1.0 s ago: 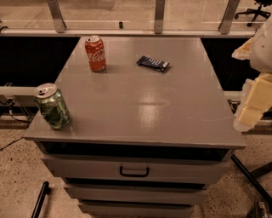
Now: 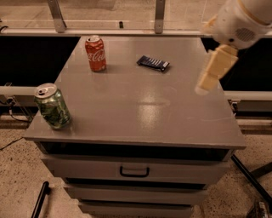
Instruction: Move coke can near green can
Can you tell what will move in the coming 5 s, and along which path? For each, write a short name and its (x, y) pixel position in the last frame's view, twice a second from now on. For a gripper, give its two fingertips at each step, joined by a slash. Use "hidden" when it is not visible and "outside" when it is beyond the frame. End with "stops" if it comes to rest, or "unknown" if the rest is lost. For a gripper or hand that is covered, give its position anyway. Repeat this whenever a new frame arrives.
red Coca-Cola can: (96, 54) (96, 54) (96, 54) (96, 54) (96, 54) (91, 55) (93, 58) (98, 62) (104, 66) (111, 85) (112, 97)
robot gripper with cream fingers: (200, 91)/(203, 29) (161, 83)/(169, 30) (121, 75)/(136, 31) (99, 72)/(116, 32) (84, 69)/(102, 32) (80, 64)/(92, 38) (84, 63)/(93, 42) (91, 64)/(99, 44) (99, 66)/(105, 47) (108, 86)/(111, 66) (108, 101)/(110, 78)

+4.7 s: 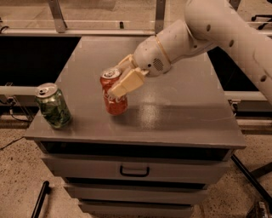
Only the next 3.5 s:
red Coca-Cola can: (114, 91) (111, 100) (105, 103) (96, 104) (88, 104) (85, 103) (88, 103) (88, 103)
robot gripper with cream fingers: (110, 93)/(113, 72) (107, 105)/(108, 81) (100, 110)/(101, 84) (91, 110)/(91, 85) (82, 114)/(82, 83) (81, 119)/(79, 77) (92, 124)/(88, 64) (124, 115)/(119, 60)

